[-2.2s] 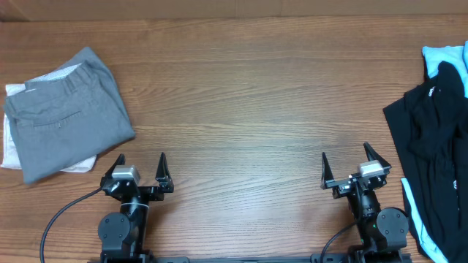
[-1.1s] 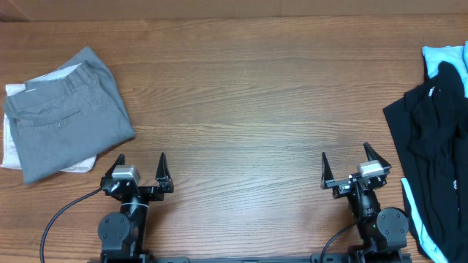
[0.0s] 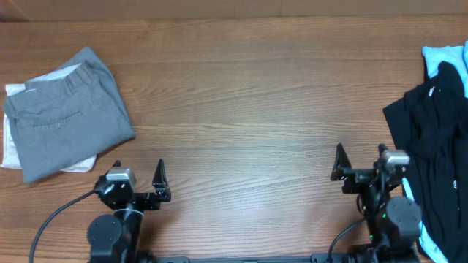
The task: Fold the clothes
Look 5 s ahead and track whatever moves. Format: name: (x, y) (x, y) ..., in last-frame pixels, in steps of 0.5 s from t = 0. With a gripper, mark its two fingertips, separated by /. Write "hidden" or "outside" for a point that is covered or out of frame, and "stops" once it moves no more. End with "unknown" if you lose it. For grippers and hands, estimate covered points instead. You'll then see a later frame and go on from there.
black T-shirt: (437, 157) (437, 157) (437, 157) (421, 150) (400, 142) (354, 133) (287, 125) (287, 125) (287, 125) (287, 125) (292, 123)
robot's left gripper: (122, 163)/(161, 161) (123, 158)/(162, 153) (138, 158)/(174, 153) (138, 149)/(173, 144) (138, 148)/(173, 143) (137, 147)/(173, 142) (138, 146)/(174, 142) (171, 146)/(199, 146) (224, 137)/(250, 141) (233, 138)/(244, 139) (253, 131)/(253, 131)
robot's right gripper: (339, 145)/(379, 146) (330, 122)/(368, 124) (396, 111)/(424, 134) (418, 123)/(437, 145) (436, 113)/(437, 114) (287, 91)/(290, 91) (318, 98)/(346, 105) (337, 126)/(370, 140) (342, 137)/(373, 155) (325, 153)/(354, 171) (318, 168)/(338, 182)

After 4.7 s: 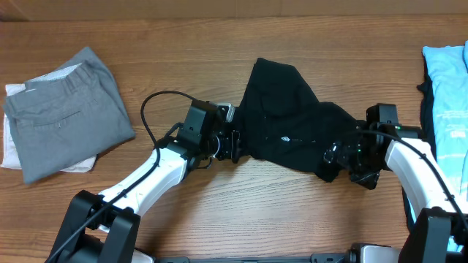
black T-shirt: (287, 125) (295, 122) (272, 104) (255, 102) (241, 91) (240, 88) (239, 88) (241, 93) (262, 75) (260, 110) (259, 133)
robot's left gripper: (232, 140)/(244, 142) (254, 122)/(254, 122) (217, 125)/(217, 125) (203, 99)/(204, 98) (220, 62)/(221, 62) (222, 54)/(222, 54) (222, 50)/(222, 50) (223, 60)/(223, 60) (203, 55)/(203, 55) (213, 149)/(216, 149) (197, 146)/(222, 145)
robot's right gripper: (322, 160)/(351, 179) (322, 163)/(328, 167) (346, 63)/(348, 64) (314, 106)/(337, 113) (229, 128)/(255, 123) (217, 114)/(245, 118) (210, 108)/(234, 115) (228, 123)/(228, 123) (325, 51)/(325, 51) (353, 139)/(360, 140) (325, 126)/(341, 130)

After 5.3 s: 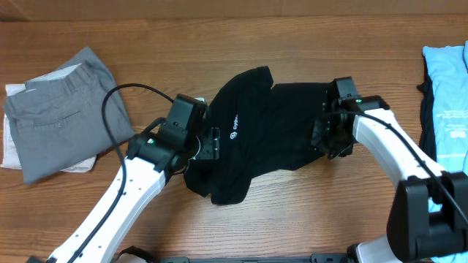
black T-shirt: (259, 133) (260, 134) (264, 136) (278, 140) (274, 135) (257, 122) (257, 122) (261, 118) (266, 111) (253, 124) (259, 130)
robot's left gripper: (191, 141)/(217, 140) (193, 146)/(217, 145) (191, 152)/(217, 151) (202, 140)/(226, 139) (196, 123)/(199, 122) (162, 90)/(176, 85) (191, 167)/(205, 165) (205, 160)/(206, 159) (183, 140)/(183, 140) (143, 116)/(143, 116) (147, 79)/(147, 79)
robot's right gripper: (310, 146)/(325, 150) (304, 146)/(315, 150) (352, 148)/(352, 148) (389, 149)/(389, 149) (389, 146)/(389, 146) (383, 130)/(383, 130) (383, 130)/(383, 130) (383, 130)/(383, 130) (384, 135)/(384, 135) (416, 109)/(416, 109) (420, 65)/(420, 65)

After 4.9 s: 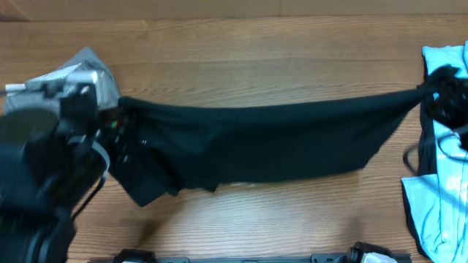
black T-shirt: (256, 143) (254, 97) (239, 53) (272, 94) (280, 109) (279, 112) (271, 113) (259, 109) stops
robot's left gripper: (134, 107)/(135, 107) (159, 16)/(159, 16) (151, 36)/(151, 36) (209, 160)/(210, 160) (215, 177)/(225, 178) (167, 123)/(193, 116) (196, 117)/(196, 117) (155, 91)/(162, 90) (169, 134)/(179, 132) (206, 165)/(218, 169) (205, 166)/(216, 172)
robot's right gripper: (442, 79)/(442, 79) (383, 15)/(383, 15) (407, 40)/(407, 40) (382, 144)/(382, 144) (394, 146)/(394, 146) (392, 144)/(393, 144) stops

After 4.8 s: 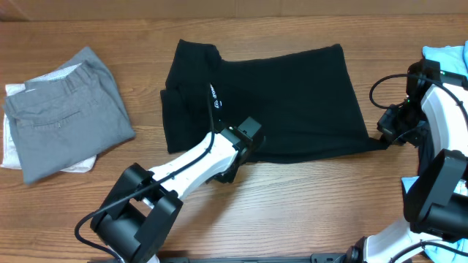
black T-shirt: (262, 107) (262, 107) (262, 107) (262, 107) (262, 107) (262, 107) (262, 107) (262, 109) (264, 115) (268, 125) (269, 129)
robot's left gripper: (202, 167)/(213, 172) (211, 166)/(221, 172) (207, 170)/(216, 175) (208, 167)/(218, 172) (211, 166)/(215, 168) (208, 168)/(215, 171) (206, 162)/(217, 167) (206, 168)/(206, 168) (207, 166)/(207, 166) (208, 182)/(208, 182) (197, 148)/(209, 146)

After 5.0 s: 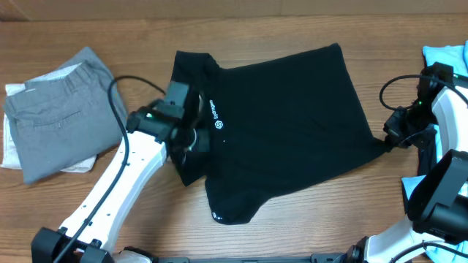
black T-shirt: (269, 129) (269, 129) (246, 110) (248, 110) (251, 110) (253, 110) (253, 107) (249, 100) (264, 98) (280, 96) (280, 96)
robot's left gripper: (197, 148)/(209, 146) (195, 134)/(198, 133) (158, 85)/(163, 83) (178, 122)/(183, 120) (219, 180)/(227, 180) (186, 146)/(199, 141) (174, 132)/(187, 125) (155, 114)/(169, 106) (151, 101)/(167, 94) (170, 129)/(188, 122) (187, 133)/(206, 129)
robot's right gripper: (393, 145)/(393, 145) (392, 142)/(392, 142) (380, 131)/(380, 131) (373, 129)/(379, 133) (370, 132)/(384, 140) (345, 111)/(347, 112) (323, 100)/(325, 101) (326, 82)/(330, 82) (350, 74)/(374, 80) (369, 90)/(401, 108) (380, 121)/(391, 133)

